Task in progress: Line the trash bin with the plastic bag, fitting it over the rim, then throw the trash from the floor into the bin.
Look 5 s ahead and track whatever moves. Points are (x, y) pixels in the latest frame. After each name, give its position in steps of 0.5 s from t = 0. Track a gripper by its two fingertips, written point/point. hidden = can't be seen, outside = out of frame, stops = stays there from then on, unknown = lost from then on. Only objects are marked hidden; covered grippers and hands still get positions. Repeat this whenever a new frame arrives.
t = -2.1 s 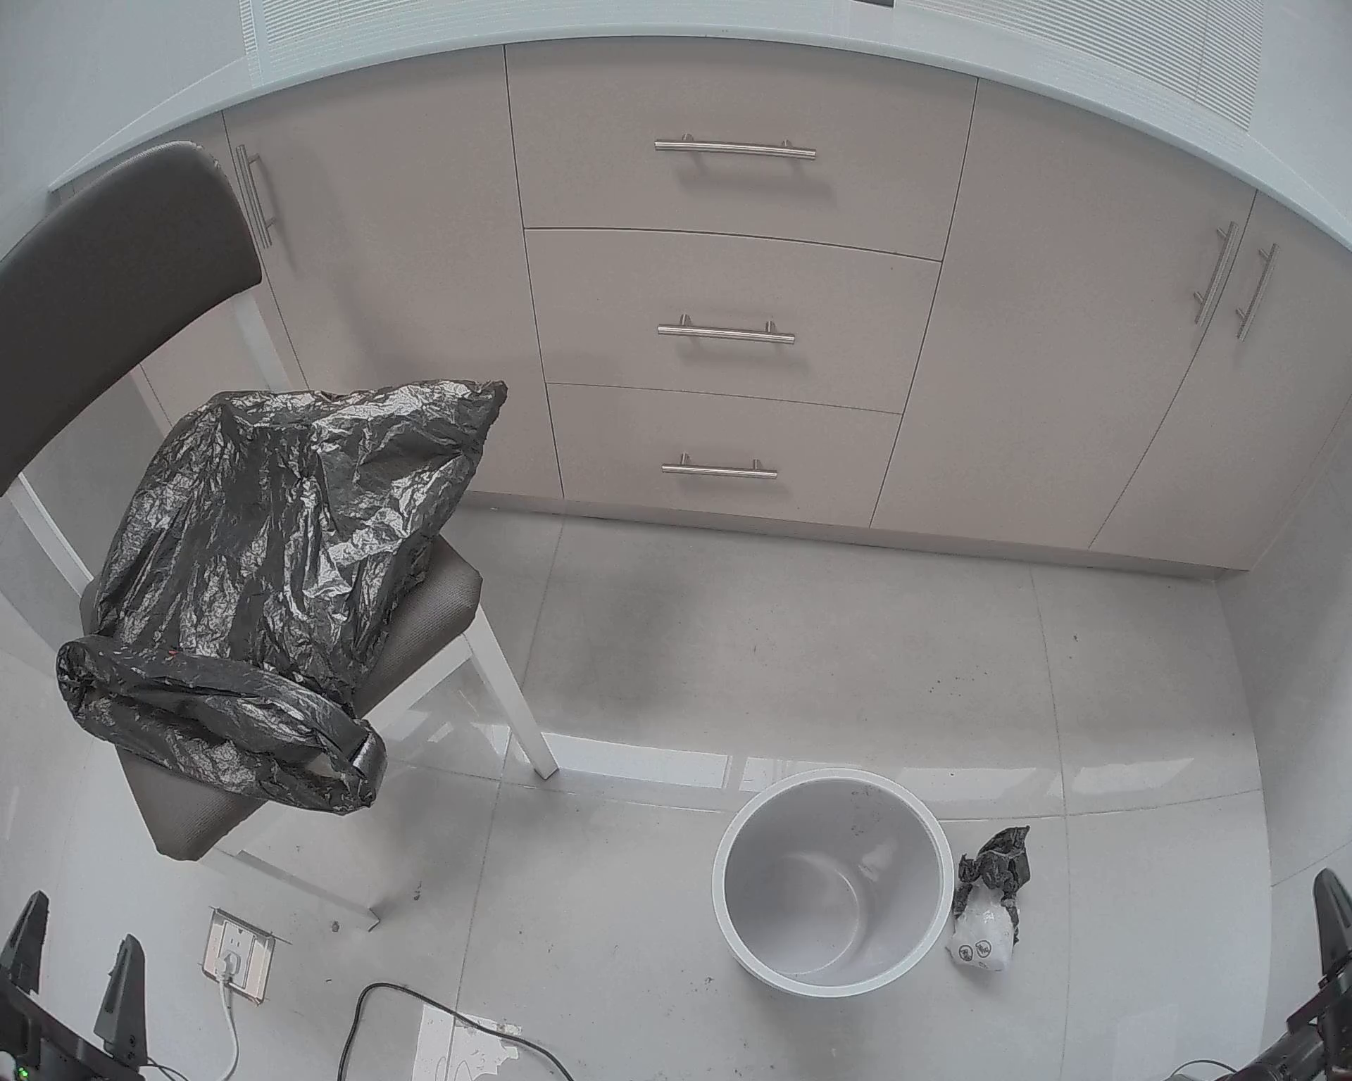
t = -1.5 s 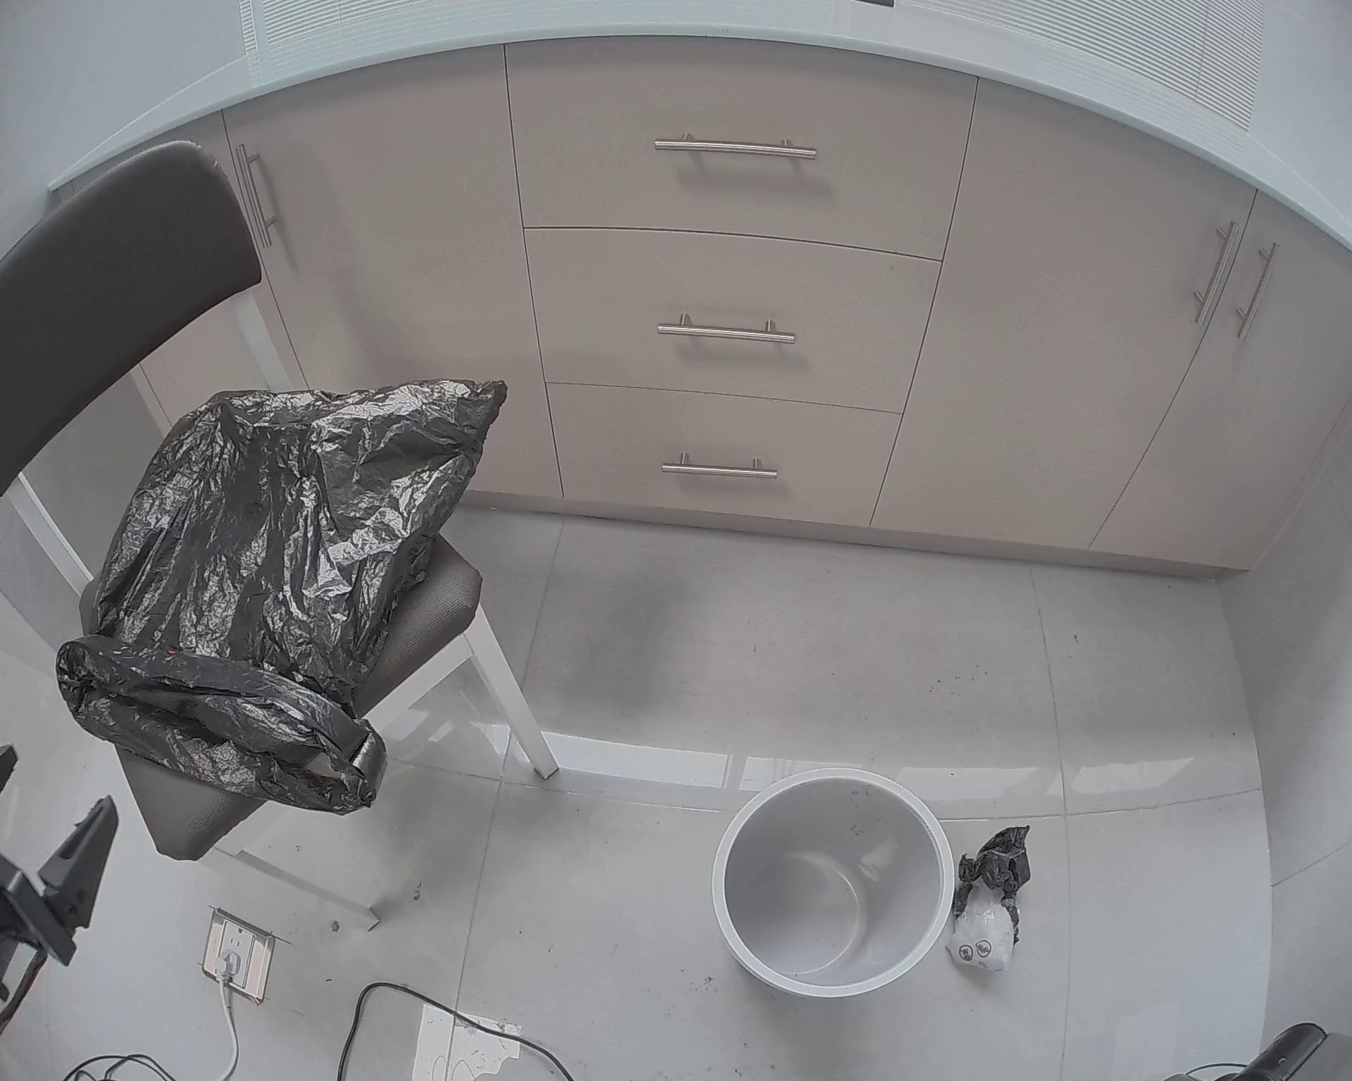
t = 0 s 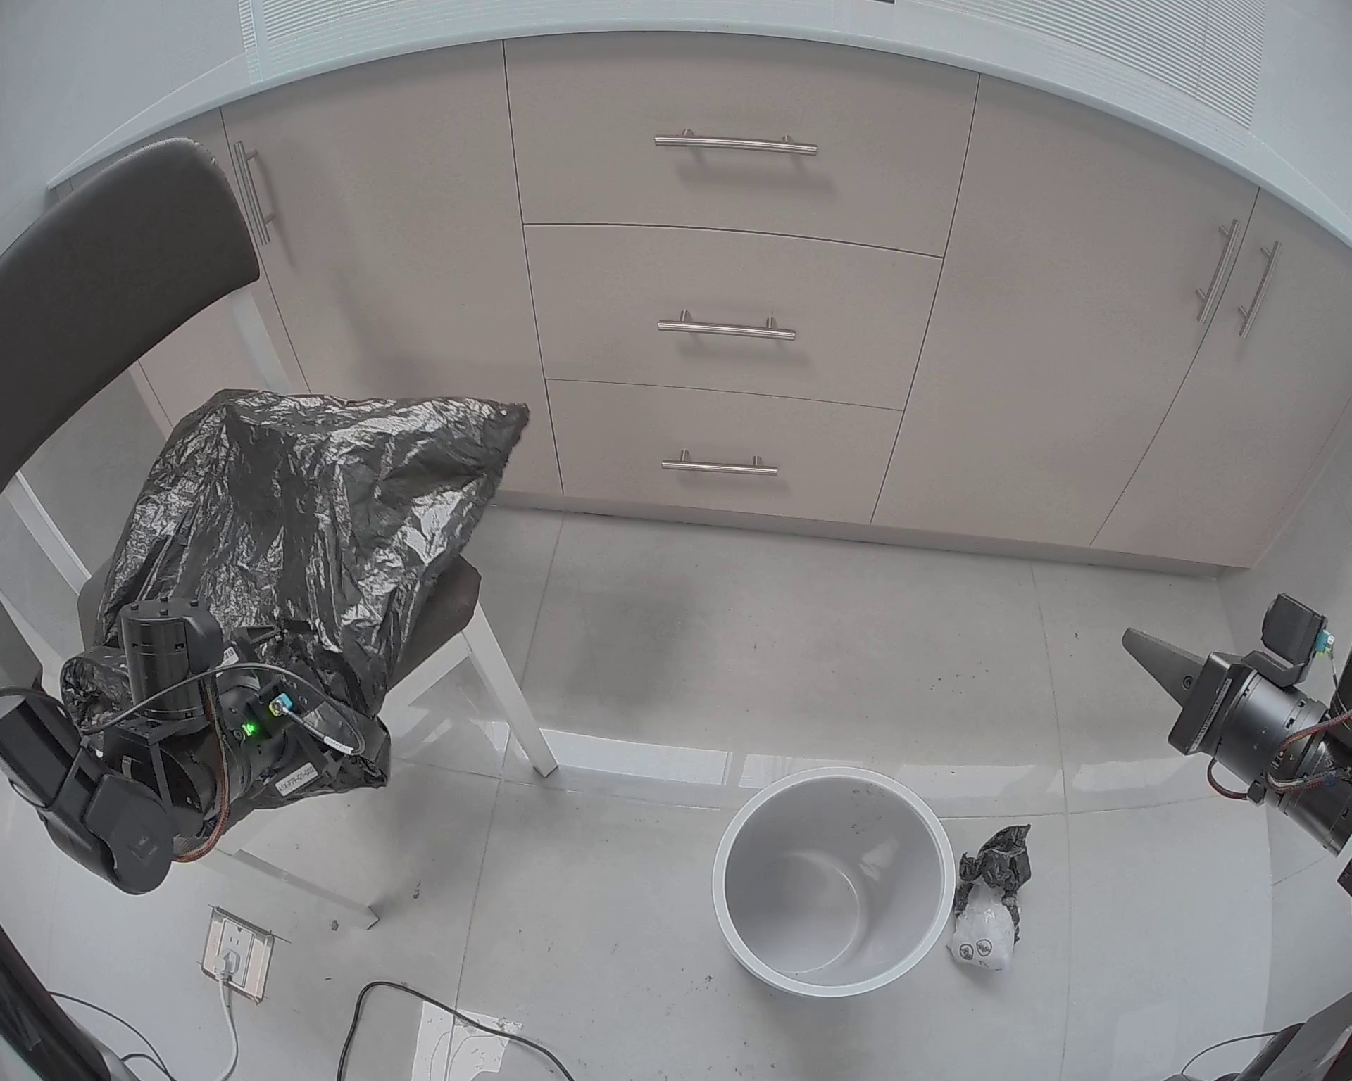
black plastic bag: (285, 583) (299, 572) (338, 567) (399, 541) (538, 523) (651, 543) (732, 560) (766, 572) (782, 576) (831, 635) (887, 719)
robot's left gripper: (275, 634)/(340, 731) (306, 670)/(326, 697) (372, 646)/(376, 649) (407, 523)/(412, 523) (551, 411)/(555, 408) (703, 432)/(708, 429) (750, 432)/(756, 428) (777, 448)/(783, 444) (772, 453)/(777, 449) (803, 544)/(808, 541) (822, 630)/(828, 628)
robot's right gripper: (1130, 631)/(1132, 631) (1128, 635)/(1130, 635) (1127, 634)/(1129, 634) (1101, 648)/(1103, 649) (967, 629)/(970, 629) (815, 702)/(911, 668) (745, 735)/(851, 692) (720, 715)/(823, 679) (787, 701)/(792, 700) (902, 691)/(906, 690) (1005, 744)/(1008, 743)

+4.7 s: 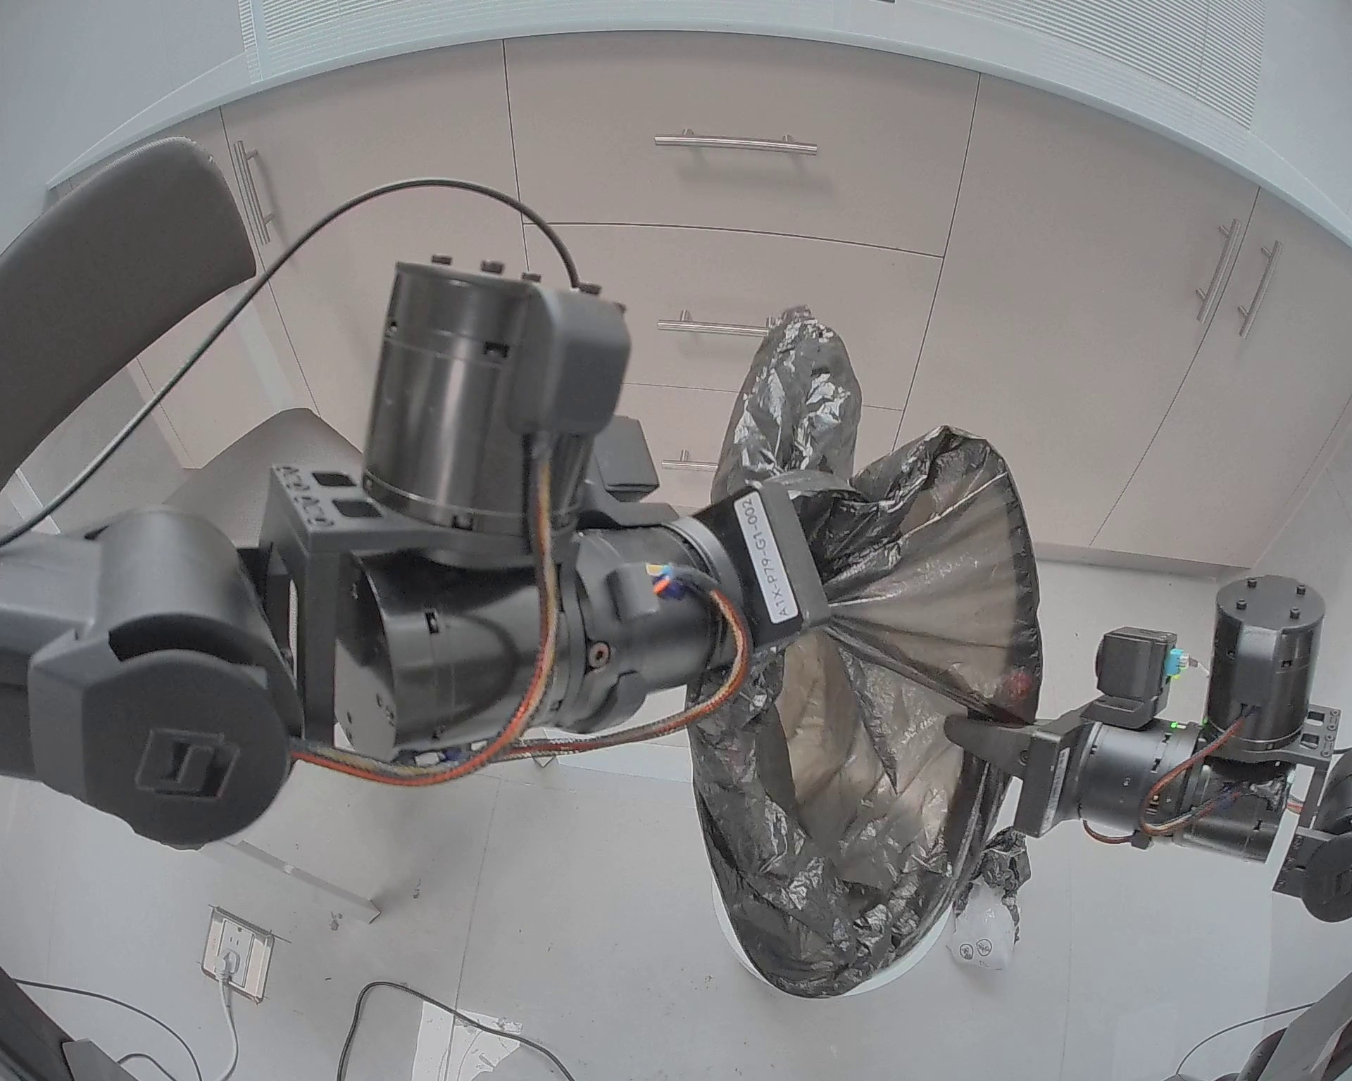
black plastic bag: (858, 669) (906, 752) (885, 783) (864, 815) (830, 815) (811, 840) (817, 848) (823, 856) stops
robot's left gripper: (804, 582)/(810, 580) (846, 663)/(852, 661) (846, 736)/(851, 734) (827, 765)/(832, 764) (794, 775)/(798, 774) (767, 813)/(771, 812) (773, 834)/(777, 834) (787, 851)/(790, 851) (809, 866)/(813, 865) (757, 866)/(870, 861) (742, 866)/(855, 865)
robot's right gripper: (950, 718)/(954, 717) (1026, 745)/(1029, 744) (1014, 847)/(1017, 845) (950, 842)/(953, 840) (912, 832)/(915, 832) (911, 854)/(914, 853) (936, 910)/(939, 909) (950, 912)/(953, 911) (950, 909)/(953, 909) (949, 905)/(952, 905) (957, 898)/(960, 897)

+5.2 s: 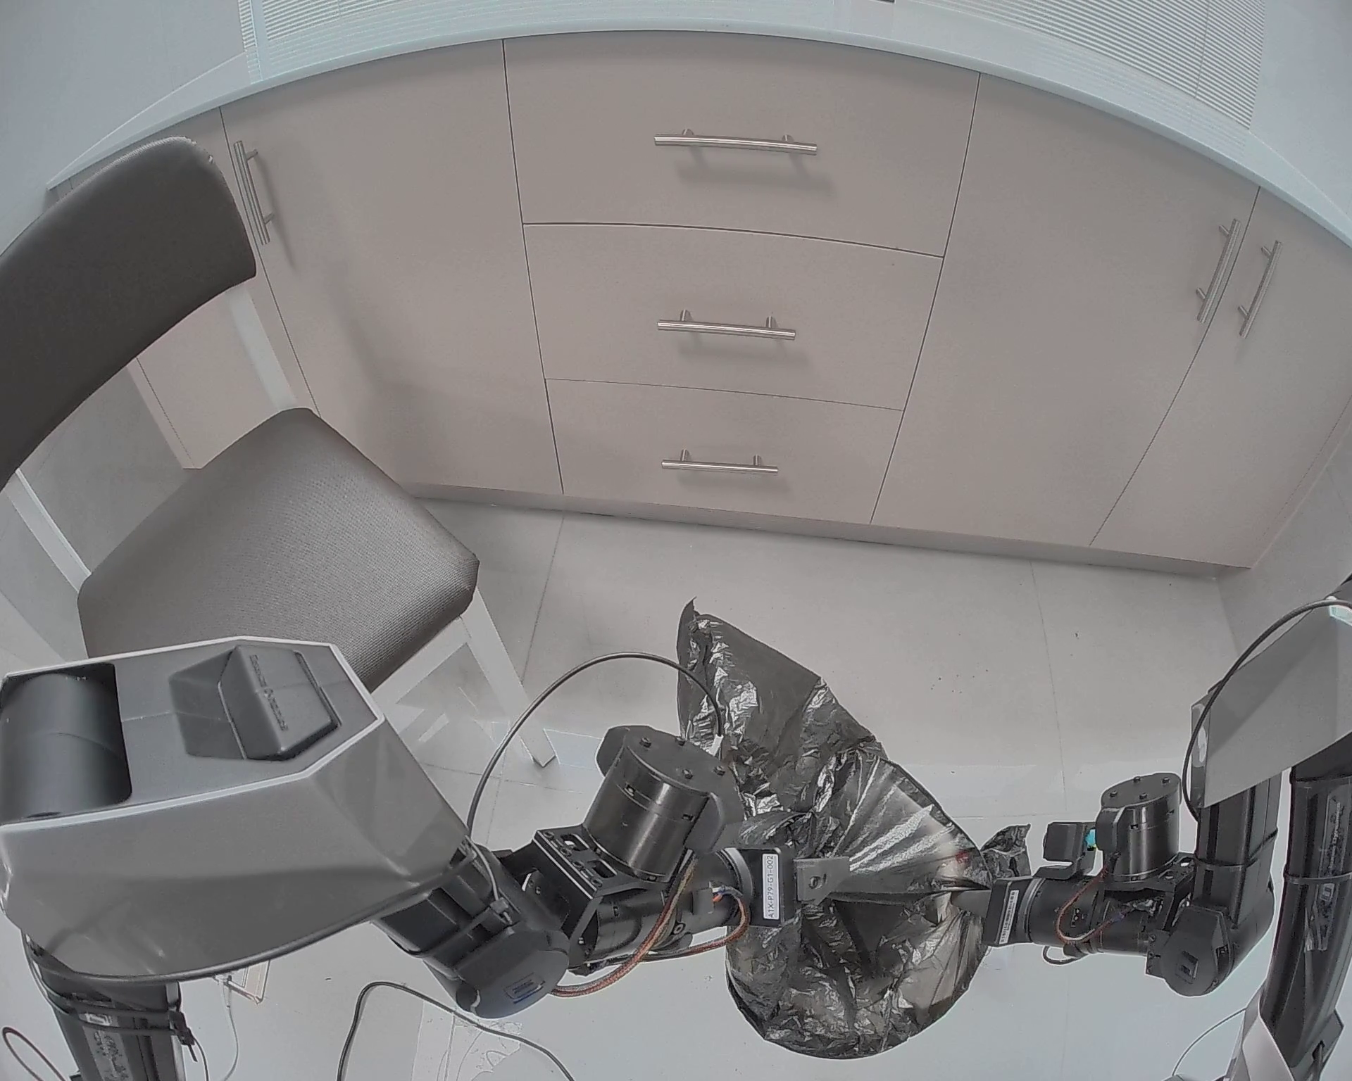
robot's left gripper: (732, 862)/(844, 863) (728, 870)/(839, 872) (728, 872)/(839, 873) (778, 873)/(784, 873) (790, 899)/(795, 900) (765, 950)/(769, 952) (774, 957)/(778, 959) (772, 961)/(776, 963) (782, 969)/(786, 971) (790, 972)/(793, 974) (800, 964)/(804, 965)
robot's right gripper: (957, 896)/(960, 896) (958, 892)/(961, 892) (958, 889)/(961, 889) (958, 888)/(961, 888) (962, 886)/(965, 886) (1004, 886)/(1006, 885) (995, 914)/(1003, 911) (971, 892)/(1035, 873) (894, 731)/(971, 723) (770, 543)/(865, 549) (657, 586)/(767, 580)

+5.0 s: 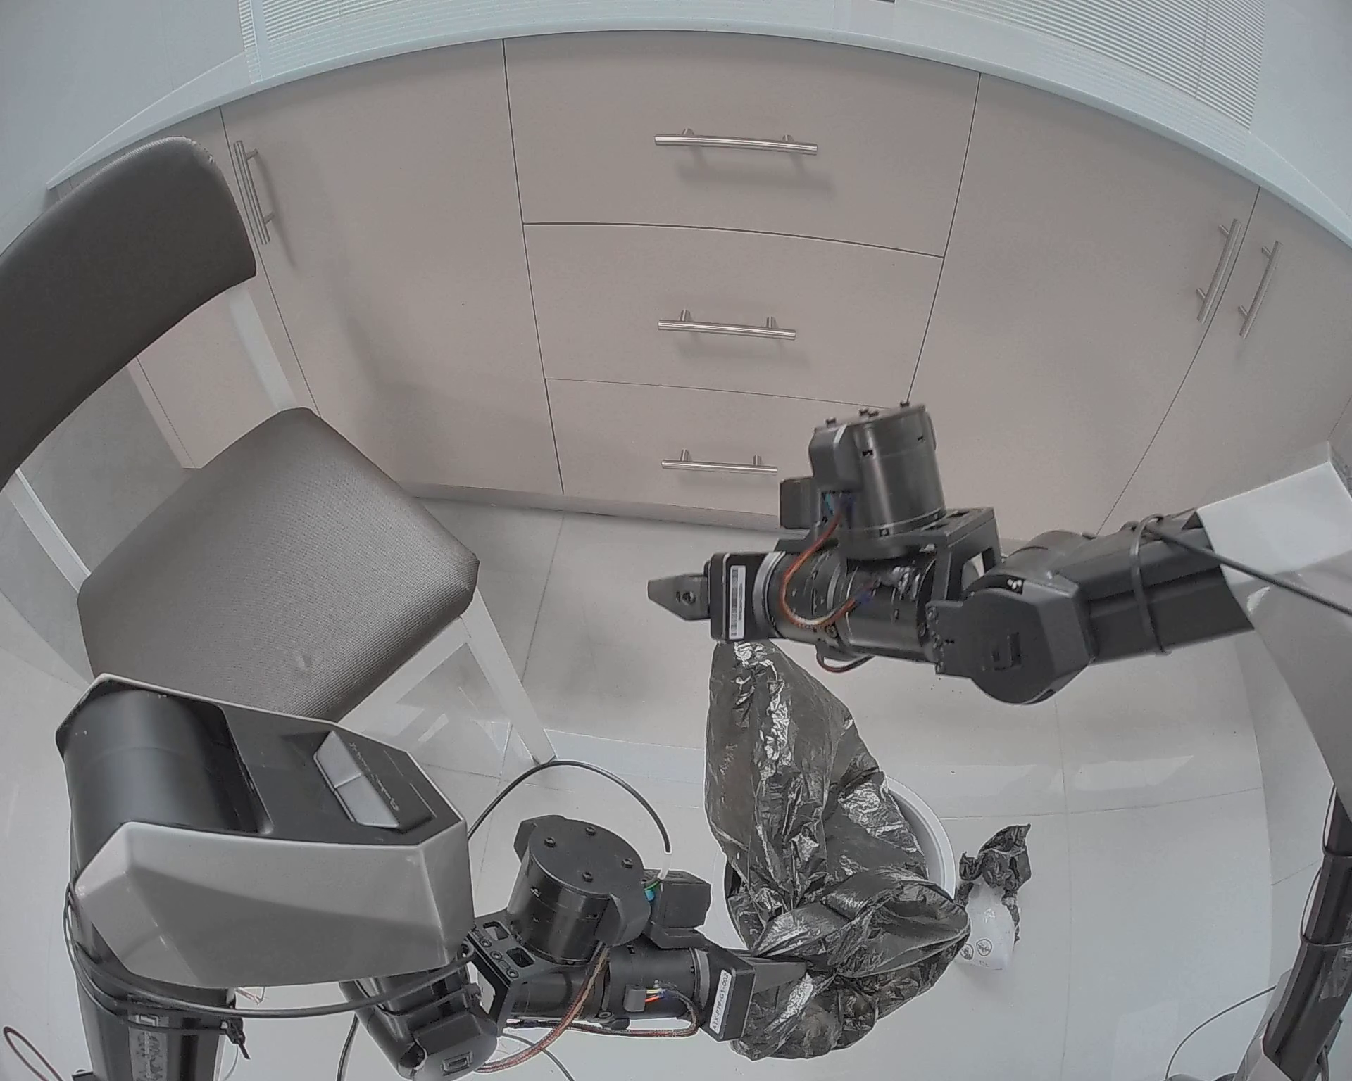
black plastic bag: (822, 868) (822, 868) (822, 868) (824, 876) (829, 889) (833, 902) (838, 917) (843, 927) (842, 929) (840, 927) (837, 916)
robot's right gripper: (657, 586)/(767, 580) (676, 642)/(784, 632) (704, 680)/(808, 668) (758, 684)/(779, 682) (790, 699)/(795, 698) (824, 795)/(828, 795) (845, 843)/(849, 843) (851, 854)/(855, 853) (852, 855)/(856, 854) (813, 866)/(898, 842) (809, 835)/(896, 824)

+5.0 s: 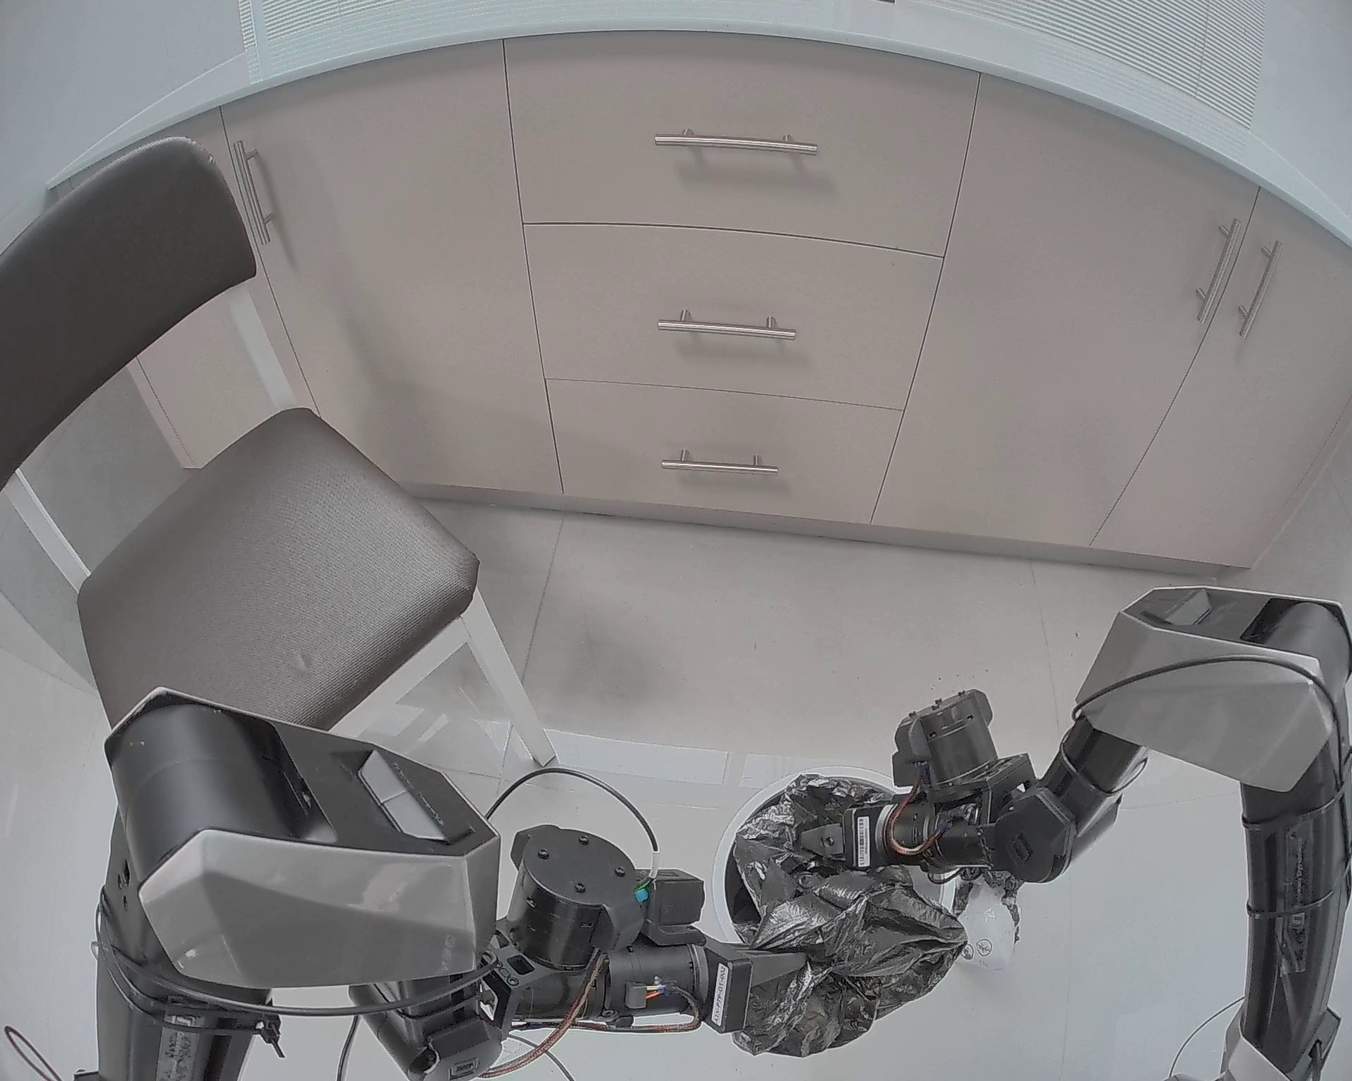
black plastic bag: (837, 916) (834, 916) (834, 916) (834, 915) (834, 914) (834, 914) (837, 913) (837, 912) (830, 914) (843, 891) (842, 887)
robot's left gripper: (800, 955)/(803, 956) (793, 945)/(796, 946) (794, 940)/(797, 942) (797, 934)/(801, 935) (797, 935)/(800, 936) (796, 935)/(800, 936) (799, 934)/(802, 935) (796, 933)/(800, 935) (732, 880)/(736, 881) (774, 820)/(779, 821) (765, 834)/(770, 835)
robot's right gripper: (809, 835)/(896, 824) (884, 786)/(963, 778) (927, 852)/(997, 806) (899, 949)/(966, 894) (889, 919)/(961, 868) (877, 901)/(948, 851) (897, 871)/(913, 860) (910, 851)/(913, 849) (913, 833)/(916, 831) (925, 814)/(929, 813) (923, 792)/(926, 791)

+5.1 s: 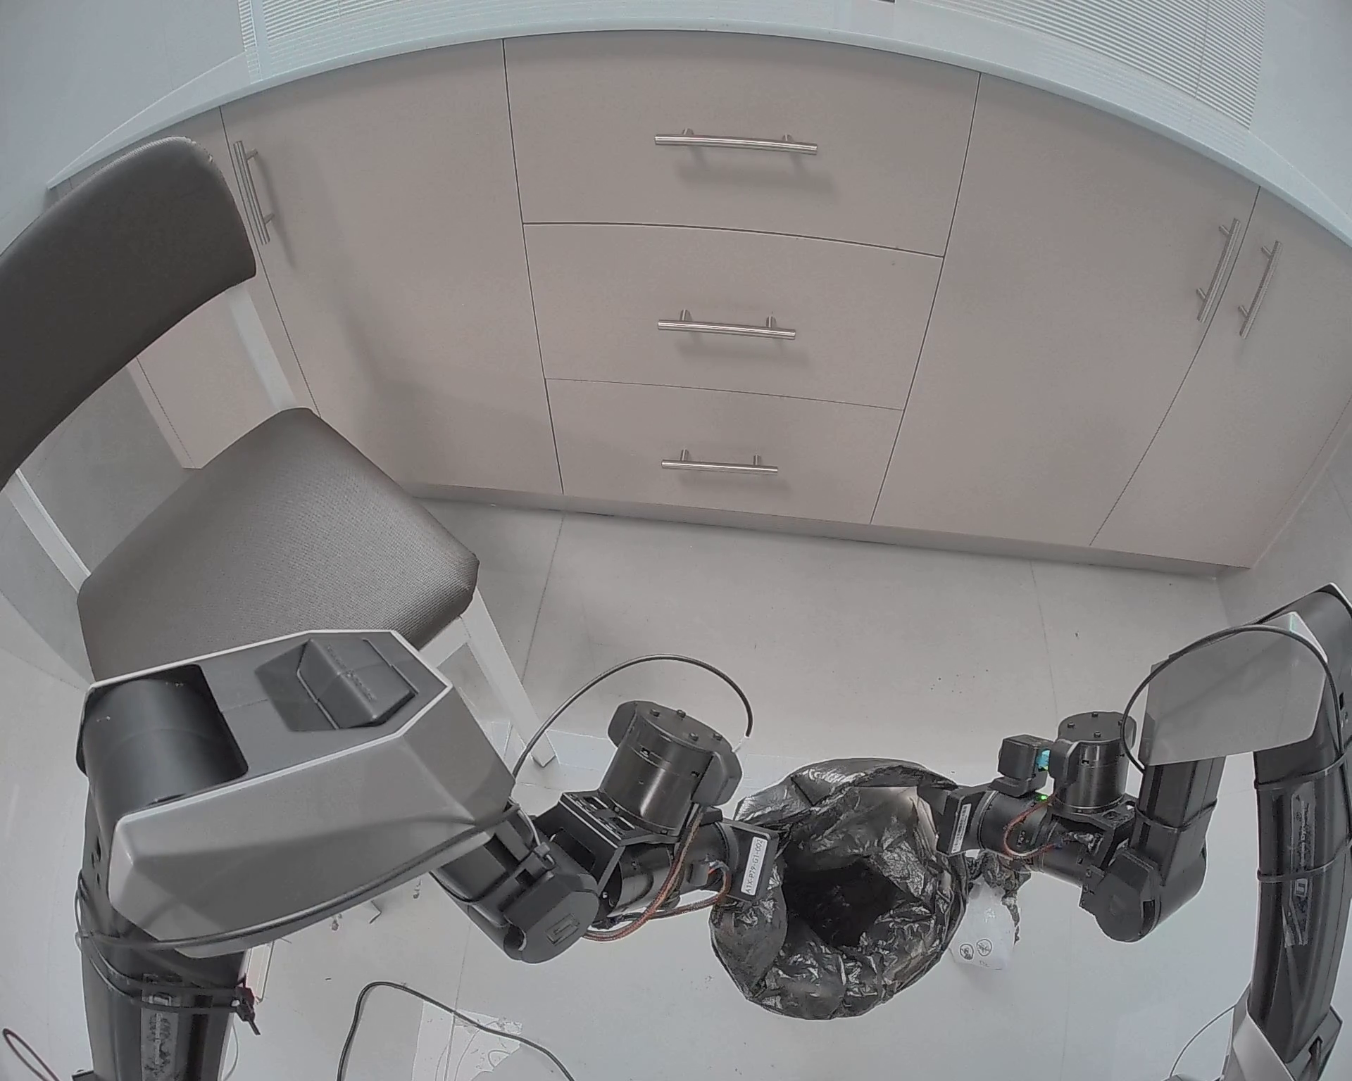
black plastic bag: (841, 887) (832, 887) (830, 883) (830, 883) (831, 885) (823, 887) stops
robot's left gripper: (753, 831)/(757, 833) (735, 825)/(739, 827) (723, 823)/(727, 824) (723, 826)/(727, 827) (723, 829)/(727, 830) (689, 820)/(763, 841) (662, 800)/(759, 826) (643, 769)/(741, 791) (653, 775)/(750, 799) (632, 777)/(727, 798) (622, 801)/(715, 826)
robot's right gripper: (923, 787)/(926, 786) (927, 785)/(931, 784) (935, 765)/(938, 765) (937, 767)/(940, 767) (949, 777)/(952, 777) (925, 791)/(952, 786) (899, 793)/(972, 779) stops

